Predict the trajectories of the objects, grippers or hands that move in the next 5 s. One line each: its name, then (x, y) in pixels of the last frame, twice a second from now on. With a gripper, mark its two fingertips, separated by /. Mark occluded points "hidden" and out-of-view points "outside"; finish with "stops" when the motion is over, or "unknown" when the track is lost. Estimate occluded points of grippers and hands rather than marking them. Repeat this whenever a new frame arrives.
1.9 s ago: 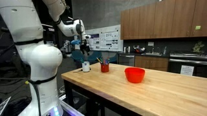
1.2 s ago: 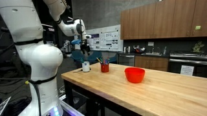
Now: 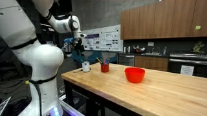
gripper: (83, 56)/(79, 55) (84, 59)/(80, 57) (84, 60)/(80, 58) (84, 60)/(80, 58) (84, 60)/(80, 59) (84, 61)/(81, 60) (83, 62)/(82, 61) (83, 60)/(82, 60) (84, 56)/(83, 55) (84, 55)/(82, 55) (86, 57)/(82, 57)

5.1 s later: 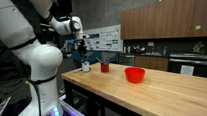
purple marker: (85, 64) (85, 64) (86, 64) (86, 64) (85, 63) (85, 60) (86, 54) (91, 48) (100, 43) (110, 42) (118, 42)
gripper: (86, 58)/(82, 57) (86, 60)/(82, 59) (85, 61)/(84, 61) (85, 60)/(84, 60) (84, 59)/(83, 59) (84, 56)/(83, 56) (84, 51)/(84, 51) (88, 44)/(88, 43) (97, 38)/(97, 38) (108, 36)/(108, 36) (117, 36)/(116, 36)

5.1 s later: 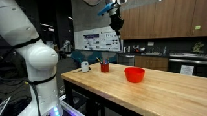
purple marker: (120, 43) (125, 46) (128, 49) (130, 53) (132, 58) (129, 71) (133, 72) stops
gripper: (118, 36)/(118, 36) (123, 38)/(123, 38) (127, 41)/(126, 41) (130, 44)/(129, 44) (132, 48)/(131, 48) (135, 50)/(130, 51) (135, 43)/(126, 45) (121, 41)/(112, 42) (108, 45)/(100, 45) (97, 52)/(90, 52) (89, 56)/(81, 55)

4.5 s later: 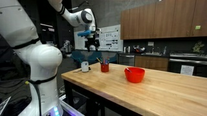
green-capped marker: (83, 64) (83, 64) (83, 64) (83, 64) (83, 64) (84, 63) (86, 59) (90, 53) (101, 50) (109, 50) (115, 53)
gripper: (98, 51)/(91, 51) (89, 55)/(82, 55) (84, 58)/(77, 58) (84, 60)/(76, 59) (84, 62)/(79, 62) (82, 61)/(81, 61) (84, 57)/(83, 57) (88, 51)/(87, 51) (99, 47)/(98, 47) (108, 46)/(107, 47) (115, 48)/(114, 48)

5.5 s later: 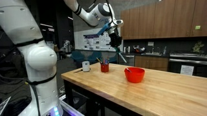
green-capped marker: (121, 56) (124, 58) (126, 59) (129, 62) (130, 67) (132, 72) stops
gripper: (119, 52)/(118, 52) (122, 54)/(121, 55) (124, 56)/(123, 56) (128, 57)/(125, 58) (128, 53)/(121, 55) (120, 49)/(112, 50) (112, 49)/(104, 49) (109, 51)/(102, 51) stops

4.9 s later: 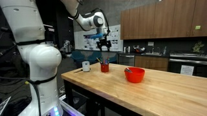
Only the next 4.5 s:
gripper: (109, 52)/(102, 52) (109, 53)/(102, 53) (109, 54)/(103, 55) (111, 57)/(105, 57) (111, 59)/(109, 59) (110, 57)/(110, 57) (110, 56)/(108, 57) (110, 56)/(105, 56) (110, 56)/(104, 56) (109, 58)/(105, 58)

